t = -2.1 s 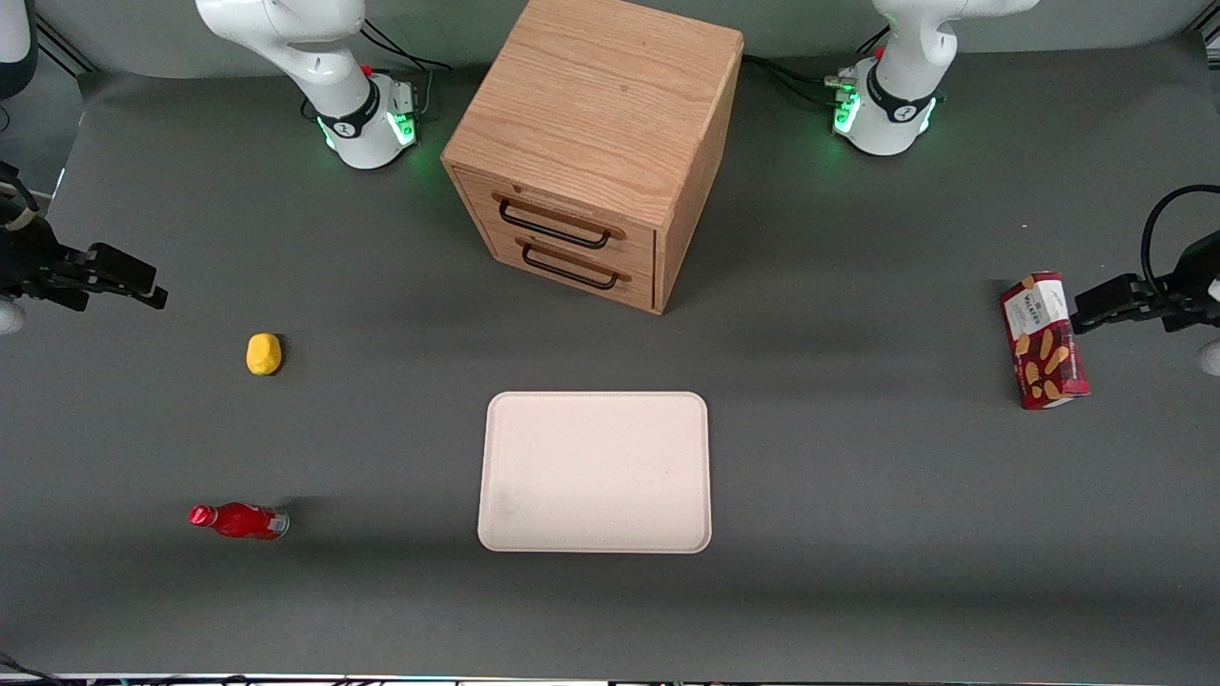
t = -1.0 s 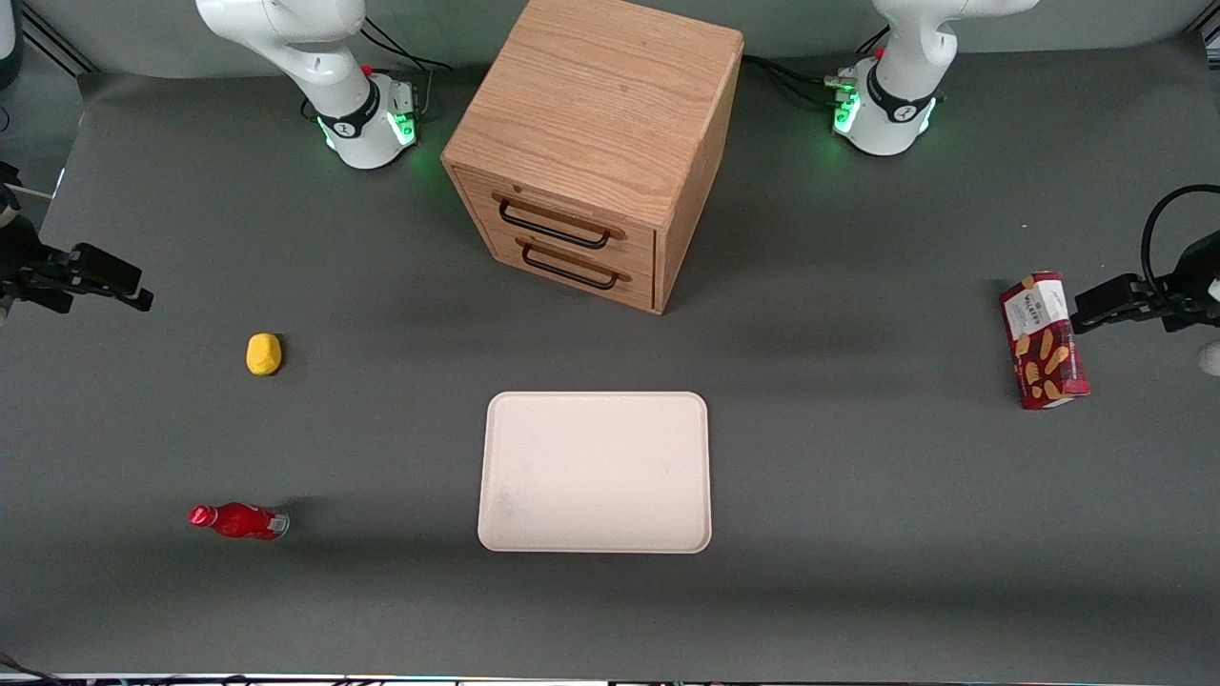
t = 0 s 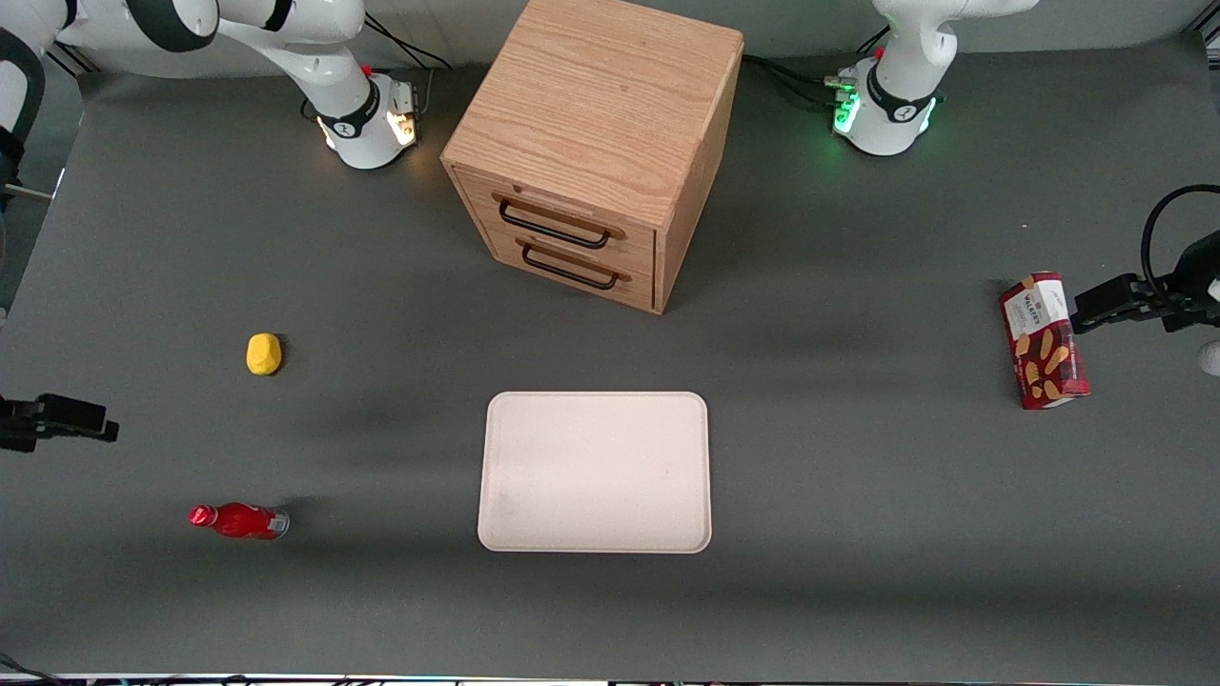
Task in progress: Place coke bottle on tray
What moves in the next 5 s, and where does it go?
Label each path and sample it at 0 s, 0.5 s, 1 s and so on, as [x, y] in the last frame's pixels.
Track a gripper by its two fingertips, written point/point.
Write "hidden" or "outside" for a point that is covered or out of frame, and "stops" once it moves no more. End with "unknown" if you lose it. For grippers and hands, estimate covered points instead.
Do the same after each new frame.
red coke bottle: [240, 520] [240, 520] [240, 520] [240, 520] [240, 520] [240, 520] [240, 520] [237, 519] [207, 502] [157, 467] [167, 440]
gripper: [40, 443]/[115, 434] [36, 472]/[112, 459] [64, 504]/[136, 493] [124, 514]/[186, 504] [159, 527]/[218, 517] [173, 528]/[231, 518] [183, 528]/[227, 521] [198, 527]/[217, 523] [182, 513]/[202, 510] [93, 471]/[118, 465] [21, 415]/[50, 408]

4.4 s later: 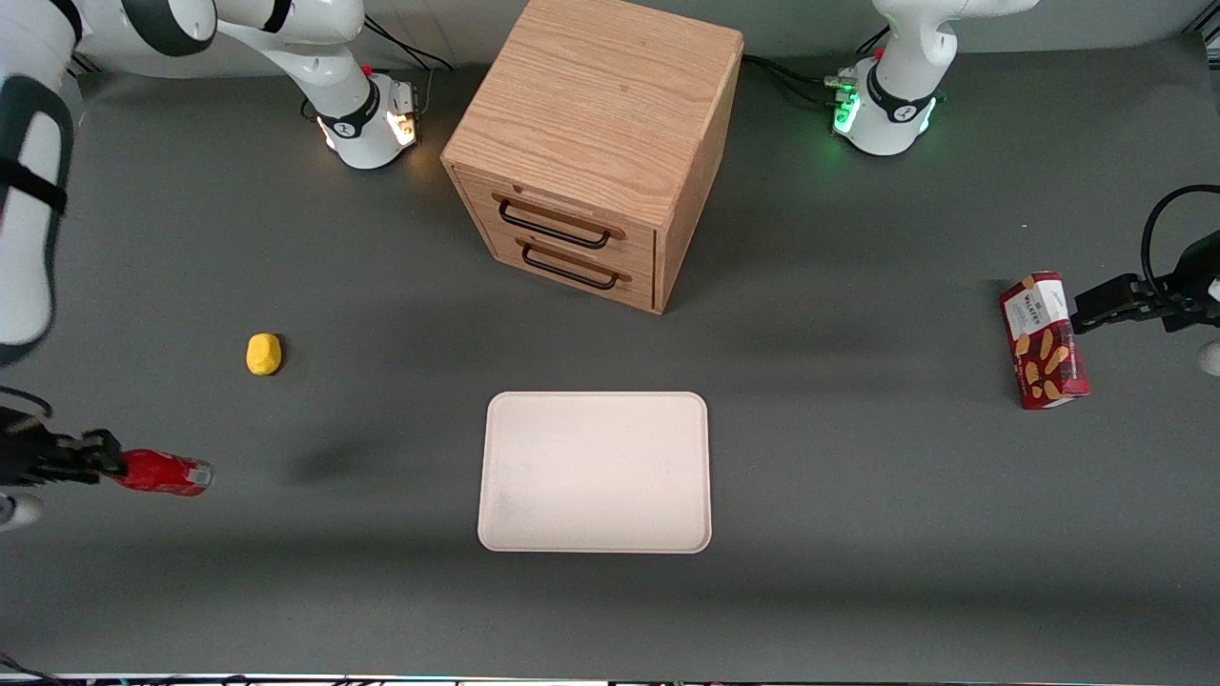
red coke bottle: [156, 471] [166, 444] [175, 417] [260, 395] [398, 377] [435, 401] [466, 428] [497, 455] [506, 474] stops
gripper: [107, 478]/[131, 473] [25, 420]/[54, 412] [51, 404]/[80, 395] [225, 390]/[252, 384] [361, 368]/[387, 363] [440, 360]/[465, 354] [454, 409]/[478, 404] [473, 449]/[495, 444] [485, 475]/[506, 470] stops

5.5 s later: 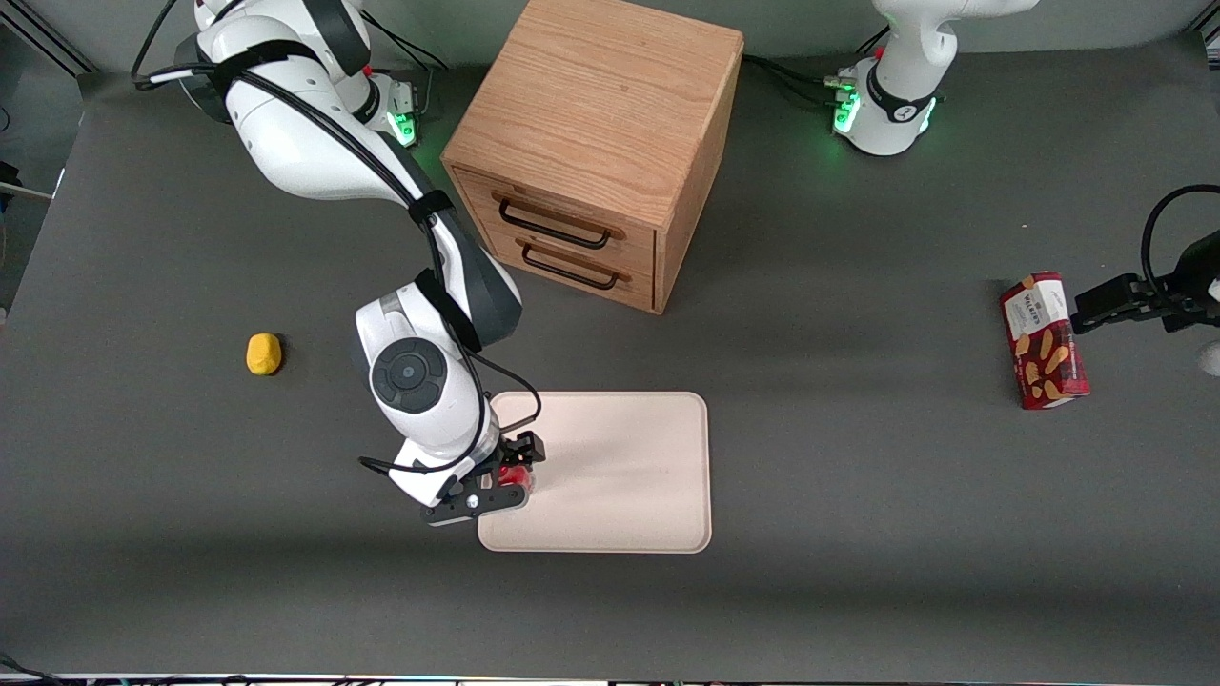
gripper: [468, 478]/[527, 466] [445, 457]/[508, 446] [377, 372]/[452, 360] [305, 331]/[385, 323] [171, 325]/[250, 320] [119, 313]/[194, 309] [105, 320]/[178, 315] [69, 318]/[146, 314] [62, 305]/[139, 302] [60, 298]/[138, 295] [62, 291]/[139, 288]

